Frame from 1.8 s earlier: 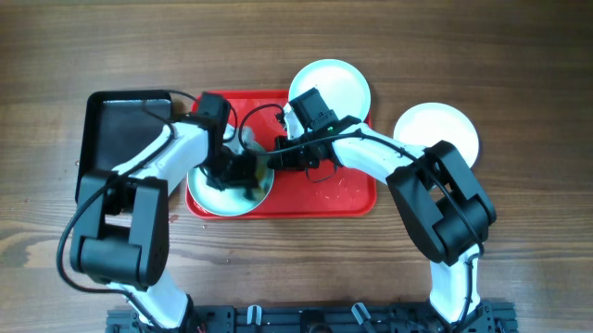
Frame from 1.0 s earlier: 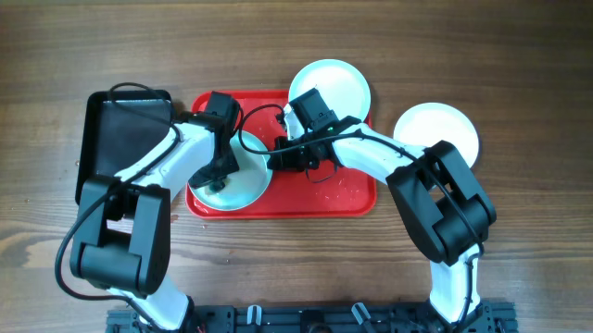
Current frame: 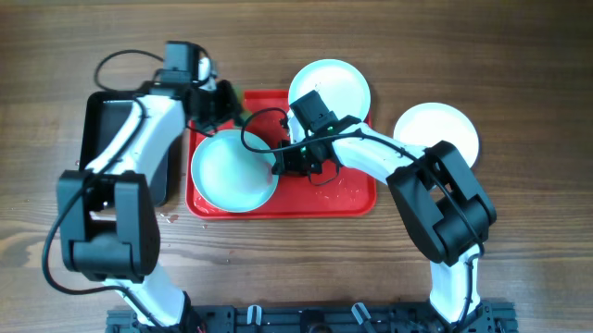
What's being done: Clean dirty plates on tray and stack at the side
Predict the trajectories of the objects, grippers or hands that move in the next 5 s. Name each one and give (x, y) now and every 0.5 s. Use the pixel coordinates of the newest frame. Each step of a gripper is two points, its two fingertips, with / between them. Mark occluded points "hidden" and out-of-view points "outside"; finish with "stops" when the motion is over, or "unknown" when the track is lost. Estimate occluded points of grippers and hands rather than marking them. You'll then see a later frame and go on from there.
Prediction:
light green plate: (234, 170) (272, 166) (300, 147) (304, 132) (304, 123) (297, 132) (293, 165) (409, 120) (434, 129) (436, 142) (436, 142)
light blue plate: (329, 98) (329, 98) (329, 98) (329, 98) (329, 98) (329, 98) (329, 98) (329, 98) (329, 98) (322, 105) (306, 121)
green and yellow sponge: (237, 107) (226, 132) stops
robot's left gripper: (241, 110)/(241, 109) (227, 126)/(227, 126) (226, 128)/(226, 127) stops
robot's right gripper: (274, 171)/(275, 171) (313, 160)/(313, 160) (336, 142)/(336, 142) (334, 126)/(334, 126) (324, 120)/(324, 120) (310, 126)/(310, 126) (325, 133)/(325, 133) (467, 112)/(467, 113) (472, 148)/(485, 158) (382, 111)/(394, 116) (354, 129)/(363, 133)

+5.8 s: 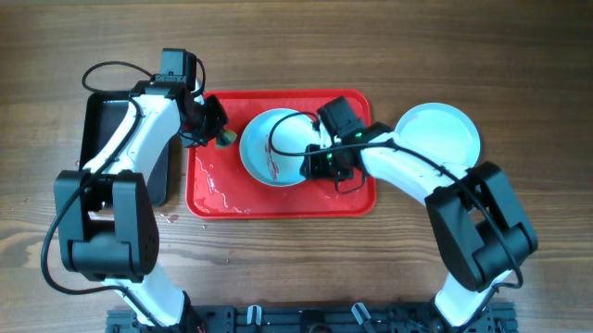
light blue plate: (280, 147) (280, 146) (281, 145) (265, 154) (259, 156) (258, 158) (259, 159) (262, 156) (266, 152) stops
green and yellow sponge: (224, 136) (224, 136) (224, 136) (224, 136) (224, 137) (232, 159) (259, 168) (248, 164) (257, 159) (290, 151) (292, 159)
robot's left gripper: (222, 131)/(222, 131) (222, 131)/(222, 130) (222, 130)/(222, 130) (222, 130)/(222, 130) (222, 131)/(222, 131) (236, 148)/(236, 148) (254, 165)/(254, 165) (246, 159)/(247, 159) (264, 165)/(264, 165) (278, 133)/(278, 133) (242, 152)/(242, 152)
robot's right gripper: (302, 171)/(316, 172) (312, 135)/(325, 131) (315, 133)/(318, 132) (311, 151)/(311, 151) (296, 155)/(299, 155) (298, 155)/(298, 155) (298, 155)/(298, 155) (301, 154)/(301, 154) stops

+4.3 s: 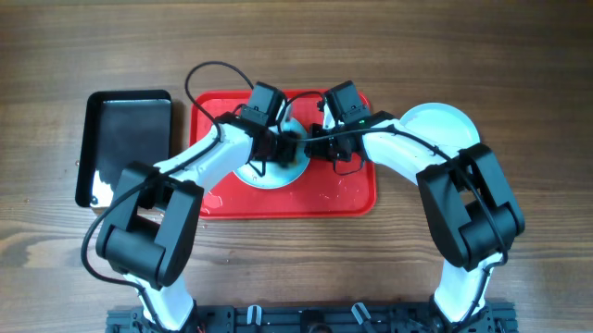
light blue plate: (269, 151) (268, 152) (267, 152) (267, 148) (264, 146) (255, 159) (247, 174) (251, 171) (265, 150) (287, 140) (312, 137)
green and yellow sponge: (290, 148) (291, 156) (292, 165) (270, 159) (246, 153) (247, 162) (240, 160) (254, 171) (252, 154) (240, 145) (232, 148)
robot's left gripper: (289, 151)/(289, 151) (244, 151)/(244, 151) (287, 157)/(287, 157) (254, 170)/(254, 170) (240, 142)/(240, 142) (276, 158)/(276, 158) (240, 147)/(240, 147) (235, 172)/(235, 172) (273, 151)/(274, 151) (229, 129)/(229, 129) (226, 150)/(226, 150)
robot's right gripper: (307, 150)/(307, 150) (305, 152)/(305, 152) (305, 152)/(305, 152) (302, 154)/(303, 154) (301, 155)/(301, 155) (292, 164)/(292, 164) (287, 167)/(287, 167) (292, 162)/(293, 162) (300, 154)/(301, 154) (312, 143)/(312, 143) (335, 157)/(335, 157)

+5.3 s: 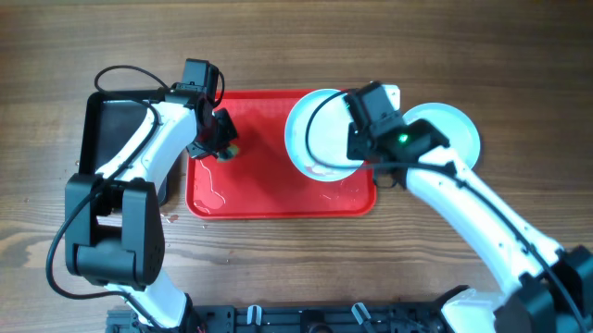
light blue plate: (329, 135) (324, 135) (327, 117) (327, 109) (329, 118) (366, 118) (433, 137) (436, 141) stops
green and yellow sponge: (226, 150) (226, 150) (226, 150) (226, 150) (226, 150) (226, 150) (226, 150) (193, 149) (156, 154) (141, 166) (135, 162)
robot's left gripper: (223, 144)/(223, 144) (223, 144)/(223, 144) (223, 144)/(223, 144) (223, 144)/(223, 144) (223, 144)/(223, 144) (223, 144)/(223, 144) (223, 144)/(223, 144) (207, 143)/(207, 143) (127, 138)/(127, 138) (120, 172)/(155, 144) (89, 145)/(130, 110)
robot's right gripper: (369, 136)/(370, 136) (357, 132)/(358, 132) (355, 106)/(355, 106) (360, 84)/(360, 84) (339, 120)/(339, 119) (399, 128)/(399, 128) (476, 156)/(476, 156) (448, 144)/(466, 160) (380, 119)/(406, 126) (377, 128)/(404, 134) (396, 97)/(428, 100)

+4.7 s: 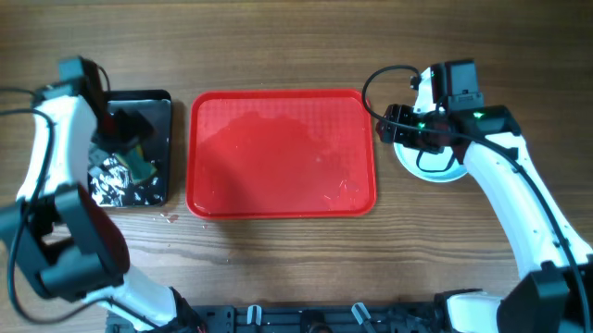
robot's left gripper: (110, 167)/(147, 138) (90, 144)/(130, 109) (90, 144)/(131, 109) (91, 144)/(131, 109) (91, 144)/(131, 109) (91, 144)/(131, 109) (105, 101)/(151, 75) (134, 146)/(185, 141) (140, 165)/(192, 166) (157, 177)/(203, 176) (157, 177)/(203, 176)
robot's right gripper: (378, 126)/(406, 132) (424, 102)/(480, 100) (451, 118)/(516, 111) (418, 156)/(476, 142) (395, 180)/(444, 165) stops

